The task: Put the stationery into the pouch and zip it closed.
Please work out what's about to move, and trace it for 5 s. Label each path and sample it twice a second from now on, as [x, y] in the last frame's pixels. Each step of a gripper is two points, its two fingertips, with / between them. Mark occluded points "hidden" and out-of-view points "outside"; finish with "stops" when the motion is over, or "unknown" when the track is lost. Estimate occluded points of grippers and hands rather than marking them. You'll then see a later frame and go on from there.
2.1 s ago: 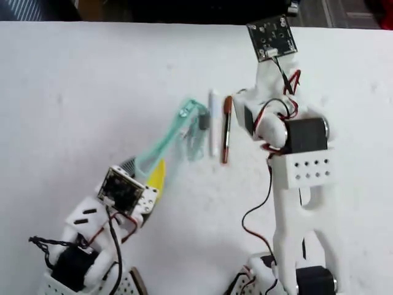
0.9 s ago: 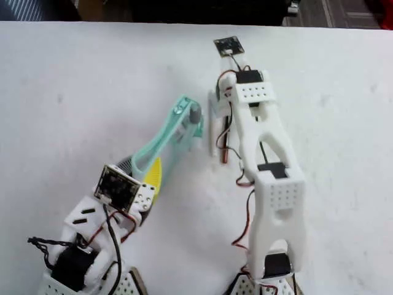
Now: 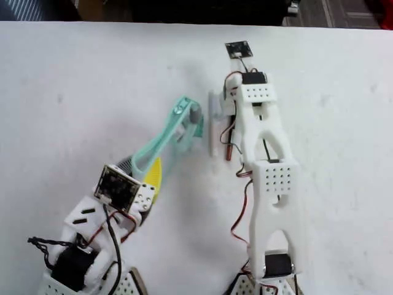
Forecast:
teal mesh zipper pouch: [167, 146] [171, 146] [177, 147] [181, 148] [191, 153] [197, 159] [196, 159] [194, 157] [190, 154] [189, 154] [160, 142]
red and black pen: [231, 127] [231, 128] [233, 125] [241, 111] [251, 107] [251, 111] [216, 110] [189, 128] [172, 151] [180, 157] hidden
left gripper: [148, 152]/[160, 157] [153, 151]/[166, 158] [160, 151]/[177, 160] [164, 152]/[180, 162] [171, 156]/[188, 168] [175, 160]/[195, 174] [175, 160]/[195, 174] [174, 160]/[194, 174] [168, 155]/[185, 169] [167, 154]/[183, 167] [143, 145]/[157, 150]
right gripper: [227, 113]/[238, 111] [227, 113]/[236, 111] [230, 108]/[237, 107] [238, 89]/[247, 88] [247, 81]/[261, 78] [250, 85]/[270, 81] [218, 85]/[236, 83] [184, 110]/[199, 104] [163, 143]/[176, 132] [160, 149]/[184, 117] [199, 108]/[227, 90]

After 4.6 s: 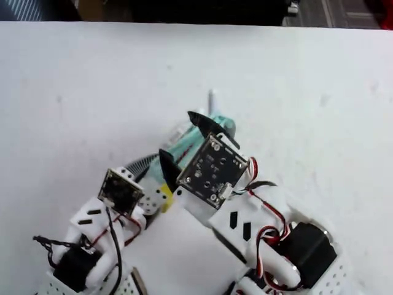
teal mesh zipper pouch: [189, 154] [153, 139] [146, 137] [146, 138] [146, 138] [146, 138] [146, 138] [146, 138] [166, 147] [175, 153] [182, 157]
white pastel pen: [214, 123] [214, 123] [214, 123] [214, 123] [215, 125] [232, 109] [224, 100] [231, 120] [228, 99] [207, 89] [180, 111]
left gripper: [167, 154]/[183, 167] [137, 143]/[151, 146] [131, 141]/[145, 142] [131, 141]/[145, 143] [131, 141]/[145, 143] [131, 141]/[145, 142] [131, 141]/[145, 142] [131, 141]/[145, 142] [151, 153]/[162, 156] [161, 157]/[173, 162] [166, 158]/[182, 168]
right gripper: [160, 149]/[188, 112] [209, 98]/[237, 84] [211, 101]/[234, 94] [206, 111]/[222, 107] [208, 111]/[218, 109] [226, 89]/[234, 88] [213, 73]/[226, 69] [219, 107]/[234, 102] [218, 89]/[236, 84] [198, 80]/[215, 74] [169, 105]/[184, 96]

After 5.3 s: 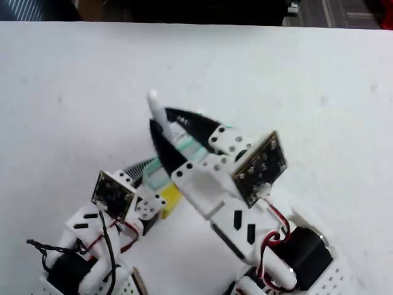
teal mesh zipper pouch: [185, 160] [180, 157] [176, 160] [156, 151] [137, 141] [118, 132] [88, 134] [69, 136] stops
white pastel pen: [164, 125] [178, 149] hidden hidden hidden hidden [82, 146] stops
green and white glue stick: [198, 130] [198, 130] [198, 130] [198, 130] [198, 130] [198, 130] hidden hidden hidden hidden [211, 129]
left gripper: [170, 158]/[187, 171] [162, 155]/[181, 169] [161, 155]/[180, 168] [141, 148]/[157, 158] [120, 142]/[135, 147] [100, 135]/[112, 136] [68, 136]/[79, 133] [48, 135]/[58, 131] stops
right gripper: [152, 120]/[166, 109] [163, 140]/[178, 126] [165, 140]/[193, 111] [186, 130]/[214, 107] [206, 121]/[236, 103] [227, 111]/[258, 98] [191, 125]/[218, 107] [174, 125]/[196, 116] [171, 127]/[192, 124] [173, 130]/[193, 130] [178, 131]/[204, 130]

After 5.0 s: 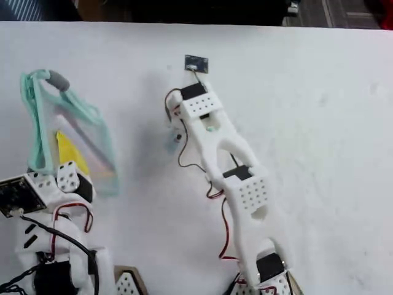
teal mesh zipper pouch: [69, 135] [71, 135] [75, 135] [93, 139] [127, 151] [161, 162] [168, 164] [169, 164] [169, 162] [167, 162] [166, 161]
red and black pen: [85, 139] [87, 139] [91, 139] [95, 138] hidden hidden hidden hidden hidden hidden hidden
white pastel pen: [82, 145] [84, 145] [87, 145] [91, 144] hidden hidden hidden hidden hidden hidden hidden
small translucent lead case: [181, 138] [180, 141] [180, 141] [184, 132] [197, 113] [209, 94] [187, 104] [157, 122] [152, 128] [149, 128] [151, 133]
left gripper: [48, 135]/[58, 130] [50, 134]/[60, 129] [53, 133]/[64, 129] [74, 134]/[86, 133] [113, 139]/[129, 142] [153, 144]/[173, 152] [161, 145]/[182, 154] [160, 145]/[181, 154] [159, 145]/[179, 154] [157, 145]/[176, 155] [153, 144]/[171, 153]
right gripper: [178, 131]/[204, 130] [176, 134]/[198, 133] [174, 134]/[188, 135] [179, 126]/[193, 127] [188, 110]/[206, 108] [197, 93]/[220, 89] [175, 104]/[195, 96] [145, 121]/[161, 109] [141, 128]/[156, 114] [137, 128]/[152, 115] [147, 129]/[163, 116]

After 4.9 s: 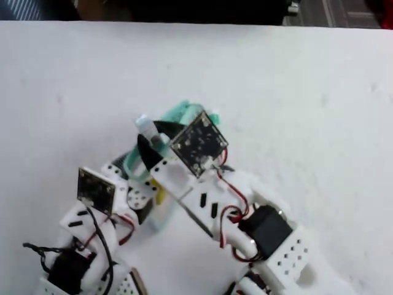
teal mesh zipper pouch: [166, 161] [162, 159] [158, 157] [142, 152] [140, 152] [140, 152] [149, 154] [161, 156] [173, 158] stops
red and black pen: hidden hidden [168, 168] [153, 164] [151, 164] [152, 165] hidden hidden hidden hidden hidden
white pastel pen: hidden hidden [161, 173] [147, 169] [145, 169] [146, 170] hidden hidden hidden hidden hidden
green and white glue stick: [214, 129] [214, 129] [214, 129] [214, 129] [214, 129] [214, 129] [217, 129] [221, 128] [225, 128] [220, 118] [216, 108]
left gripper: [155, 144]/[173, 154] [147, 143]/[163, 149] [139, 141]/[152, 144] [121, 137]/[133, 138] [119, 136]/[132, 137] [120, 136]/[133, 137] [133, 140]/[148, 143] [149, 144]/[166, 150] [165, 149]/[185, 158] stops
right gripper: [139, 135]/[154, 122] [179, 106]/[203, 94] [219, 77]/[252, 66] [208, 105]/[233, 98] [203, 119]/[225, 114] [206, 123]/[225, 119] [210, 123]/[226, 120] [214, 122]/[228, 119] [218, 122]/[230, 119] [211, 113]/[227, 107] [204, 104]/[223, 95]

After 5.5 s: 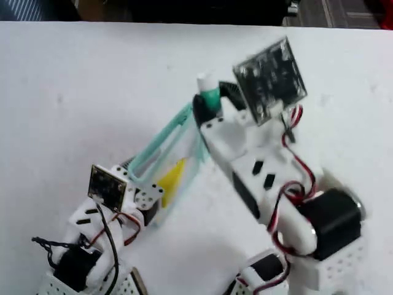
green and white glue stick: [211, 98] [169, 101] [152, 104] [148, 111] [148, 118] [168, 128] [165, 141] [157, 151] hidden hidden hidden
left gripper: [165, 149]/[185, 158] [166, 151]/[188, 163] [166, 151]/[188, 165] [166, 151]/[187, 164] [165, 151]/[186, 165] [167, 152]/[188, 167] [165, 151]/[186, 166] [164, 150]/[183, 165] [166, 152]/[185, 168] [168, 154]/[186, 170] [170, 155]/[187, 171]
right gripper: [196, 95]/[220, 83] [155, 96]/[175, 81] [137, 100]/[156, 84] [133, 107]/[151, 91] [132, 116]/[150, 100] [154, 126]/[174, 112] [150, 140]/[168, 124] [146, 152]/[161, 133] [161, 150]/[177, 126] [176, 148]/[193, 118] [185, 146]/[203, 114]

